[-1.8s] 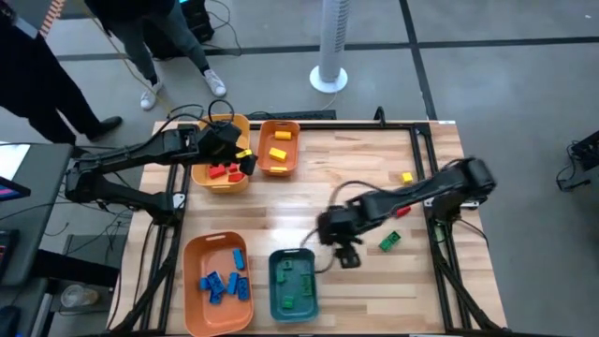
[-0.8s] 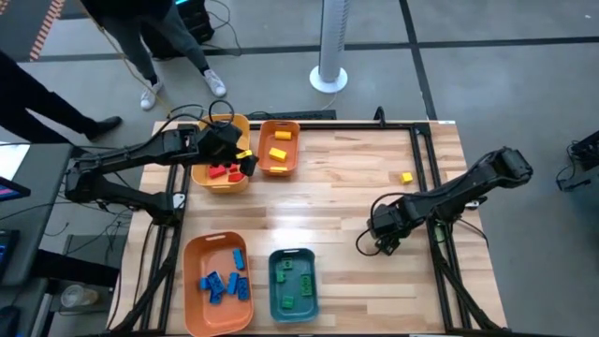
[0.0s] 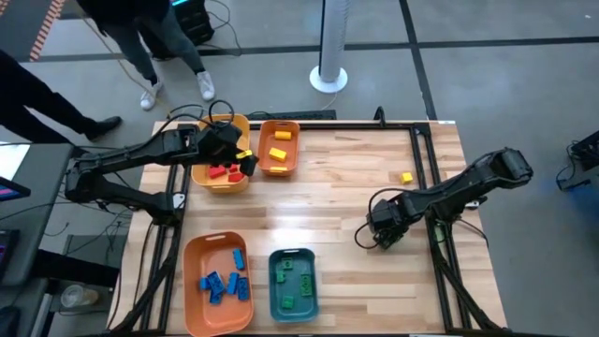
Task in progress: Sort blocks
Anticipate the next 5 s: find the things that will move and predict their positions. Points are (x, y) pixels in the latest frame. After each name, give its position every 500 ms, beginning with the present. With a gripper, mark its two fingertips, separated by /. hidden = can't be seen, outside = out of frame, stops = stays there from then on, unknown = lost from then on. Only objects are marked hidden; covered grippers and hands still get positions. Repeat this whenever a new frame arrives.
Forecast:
green block: hidden hidden hidden hidden (305, 254) hidden (291, 279) stops
green block: hidden hidden hidden (380, 248) (380, 248) (380, 248) (380, 248) (380, 248) (380, 248) (370, 248) (345, 246)
robot's left gripper: (246, 152)/(259, 159) (247, 154)/(259, 160) (248, 155)/(259, 163) (248, 155)/(260, 163) (249, 146)/(261, 153) (246, 150)/(259, 156) (247, 153)/(260, 160) (249, 161)/(261, 170) stops
robot's right gripper: (388, 237)/(398, 227) (393, 241)/(402, 232) (393, 241)/(397, 237) (359, 238)/(360, 232) (308, 259)/(307, 251) (289, 285)/(287, 277) (302, 278)/(300, 262) (362, 260)/(364, 246) (382, 255)/(385, 241) (379, 254)/(382, 240) (373, 258)/(374, 252)

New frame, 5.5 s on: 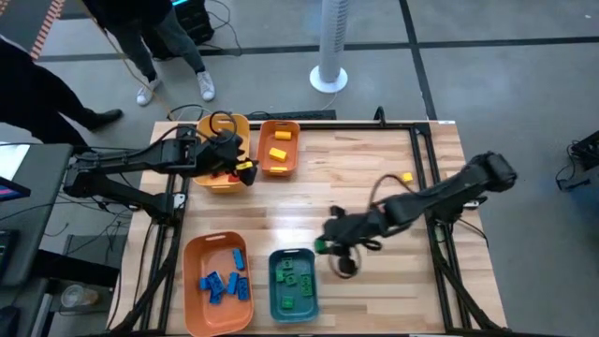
green block: (320, 245) (310, 265) (302, 280) stops
red cylinder block: hidden hidden hidden hidden hidden (404, 211) hidden hidden (332, 187) (322, 187) (320, 183)
robot's left gripper: (245, 151)/(258, 160) (243, 153)/(257, 161) (244, 155)/(257, 164) (244, 156)/(257, 165) (245, 156)/(257, 165) (244, 155)/(257, 165) (243, 157)/(256, 166) (243, 156)/(255, 167) (287, 184)/(293, 197) (315, 186)/(319, 201) (328, 184)/(330, 191)
robot's right gripper: (323, 254)/(322, 246) (298, 278)/(297, 270) (308, 275)/(305, 259) (363, 245)/(361, 230) (402, 225)/(396, 210) (405, 219)/(399, 206) (402, 218)/(400, 213) (355, 211)/(355, 204) (327, 186)/(328, 180) (317, 191)/(317, 185) (317, 187)/(317, 180)

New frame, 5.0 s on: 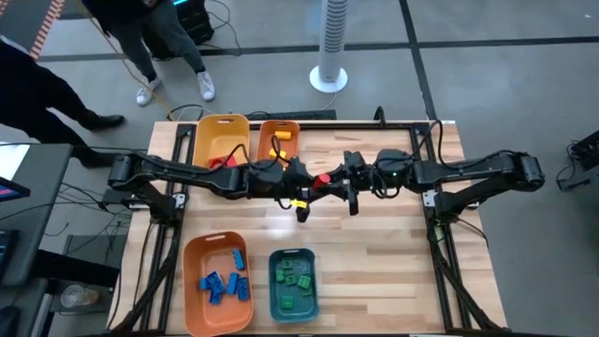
red cylinder block: (320, 183) (284, 163) (247, 142) hidden hidden hidden (242, 141) stops
small yellow cube block: hidden hidden hidden hidden hidden hidden (406, 178) (406, 178) (406, 178) (405, 178) (387, 180)
robot's left gripper: (328, 184)/(330, 191) (323, 182)/(325, 188) (257, 149)/(261, 153) (230, 150)/(236, 152) (228, 153)/(234, 155) (227, 138)/(240, 145) (235, 142)/(247, 148) (240, 150)/(252, 157) (239, 153)/(250, 161) stops
robot's right gripper: (317, 187)/(317, 180) (321, 183)/(322, 170) (334, 178)/(338, 165) (336, 192)/(341, 180) (337, 196)/(342, 184) (352, 172)/(364, 165) (392, 182)/(405, 172) (399, 181)/(411, 171) (403, 186)/(413, 174) (406, 187)/(413, 178) (395, 190)/(399, 185)

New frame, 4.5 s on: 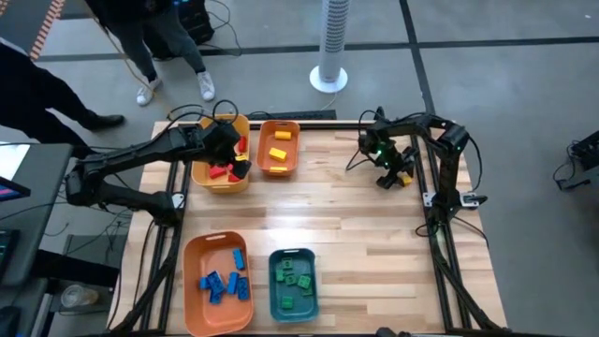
small yellow cube block: (405, 178) (387, 180) hidden hidden hidden (270, 160) stops
robot's left gripper: (237, 155)/(248, 163) (237, 155)/(248, 163) (242, 151)/(251, 160) (235, 148)/(244, 157) (231, 159)/(241, 169) (235, 164)/(243, 176) (230, 164)/(236, 173) (234, 168)/(239, 173) (231, 167)/(234, 172) (226, 169)/(231, 174) (227, 175)/(232, 181)
robot's right gripper: (406, 187)/(413, 178) (395, 190)/(399, 185) (337, 172)/(341, 168) (289, 160)/(292, 156) (279, 156)/(283, 152) (278, 152)/(286, 142) (299, 156)/(304, 145) (343, 182)/(348, 174) (360, 196)/(365, 190) (370, 185)/(373, 185) (367, 204)/(369, 207)

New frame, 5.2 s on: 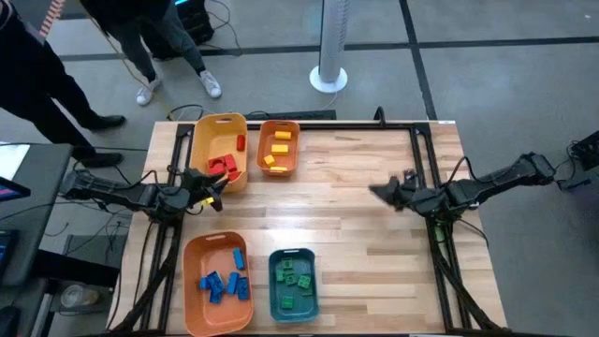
robot's left gripper: (225, 174)/(229, 178) (229, 185)/(230, 187) (231, 186)/(231, 186) (232, 192)/(232, 192) stops
robot's right gripper: (368, 191)/(370, 194) (383, 159)/(388, 158) (403, 156)/(408, 155) stops

